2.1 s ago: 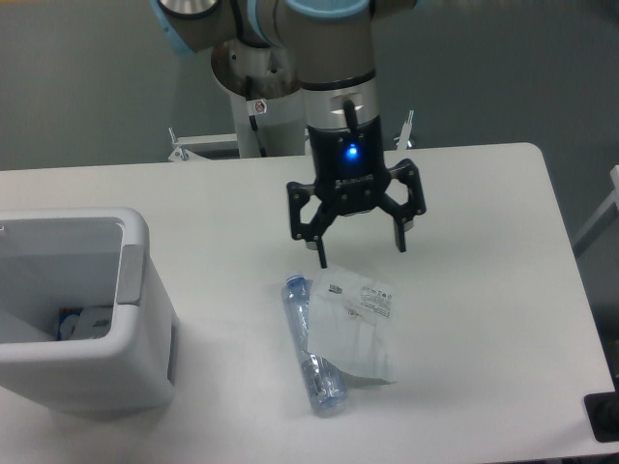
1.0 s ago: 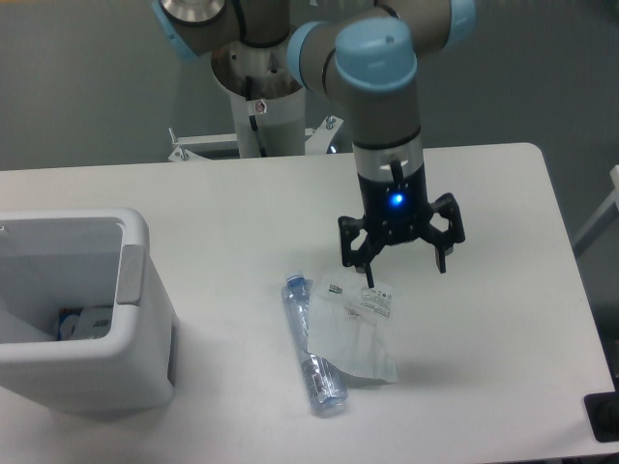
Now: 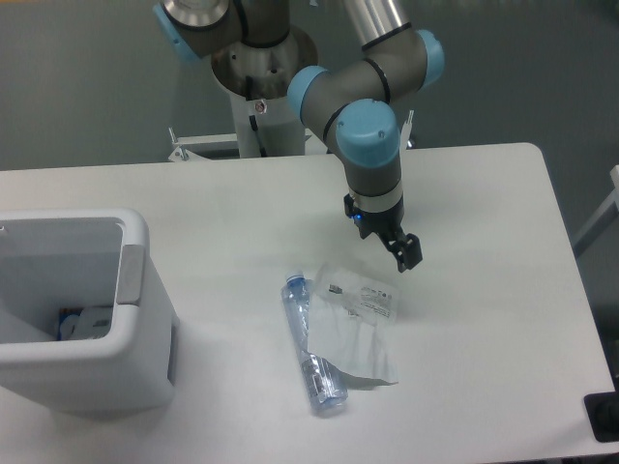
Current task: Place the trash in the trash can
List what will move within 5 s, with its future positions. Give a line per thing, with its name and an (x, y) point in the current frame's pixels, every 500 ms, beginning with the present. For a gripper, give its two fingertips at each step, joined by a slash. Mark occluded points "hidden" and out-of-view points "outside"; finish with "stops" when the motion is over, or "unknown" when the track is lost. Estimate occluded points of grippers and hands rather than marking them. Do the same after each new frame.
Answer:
white plastic bag: (352, 327) (352, 327) (352, 327) (360, 339) (367, 352) (372, 358) (365, 344) (328, 323) (177, 273) (36, 220) (33, 220)
gripper: (408, 261)/(374, 231) (390, 275)/(357, 245) (378, 289)/(344, 259) (381, 308)/(345, 280) (362, 298)/(362, 298) (389, 305)/(389, 305) (399, 287)/(399, 287) (322, 259)/(322, 259) (163, 210)/(163, 210) (64, 184)/(64, 184) (77, 199)/(77, 199)

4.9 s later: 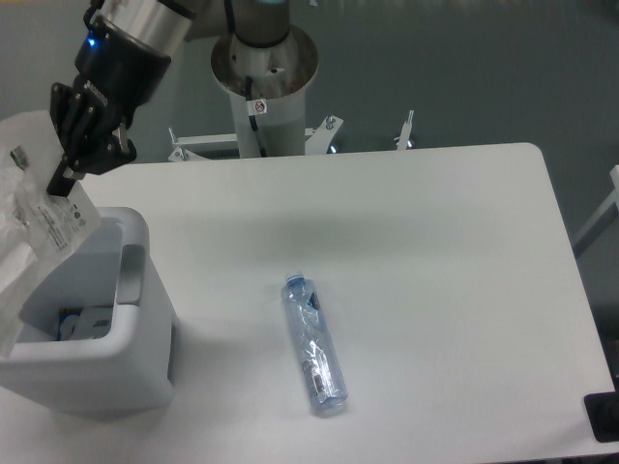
white plastic bag: (32, 218) (39, 230) (43, 243) (33, 234) (22, 222) (21, 217) (20, 211) (21, 221) (52, 293) (67, 300) (69, 300)
gripper: (73, 196)/(73, 196) (89, 203)/(89, 203) (93, 221)/(93, 221) (77, 213)/(77, 213) (64, 213)/(64, 213) (68, 209)/(68, 209) (63, 199)/(63, 199) (65, 205)/(65, 205) (90, 239)/(70, 204) (127, 232)/(83, 182) (293, 245)/(225, 217)

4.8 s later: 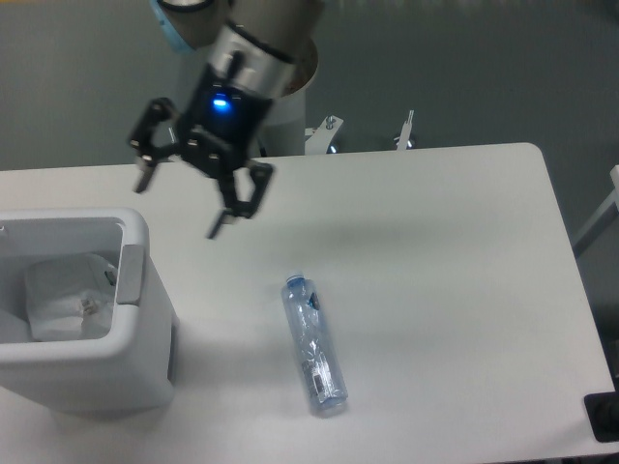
gripper: (215, 232)/(151, 194) (354, 272)/(289, 259) (391, 318)/(332, 316) (388, 362)/(333, 367) (384, 375)/(331, 381) (376, 384)/(324, 389) (368, 389)/(316, 393) (363, 387)/(312, 391) (356, 389)/(315, 393) stops

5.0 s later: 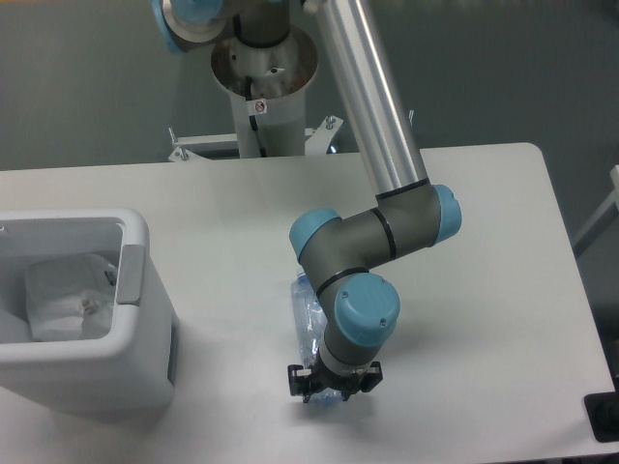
clear plastic bottle: (317, 343) (317, 342) (320, 339) (325, 343) (322, 354) (287, 348) (189, 323) (90, 299) (39, 297) (25, 314) (11, 330)
gripper: (353, 389)/(316, 391) (352, 389)/(317, 392) (355, 390)/(323, 392) (368, 391)/(331, 394) (364, 397)/(318, 399) (334, 377)/(278, 380) (215, 346)/(155, 344) (82, 326)/(26, 320) (22, 332)/outside (64, 335)/outside (246, 310)/(153, 312)

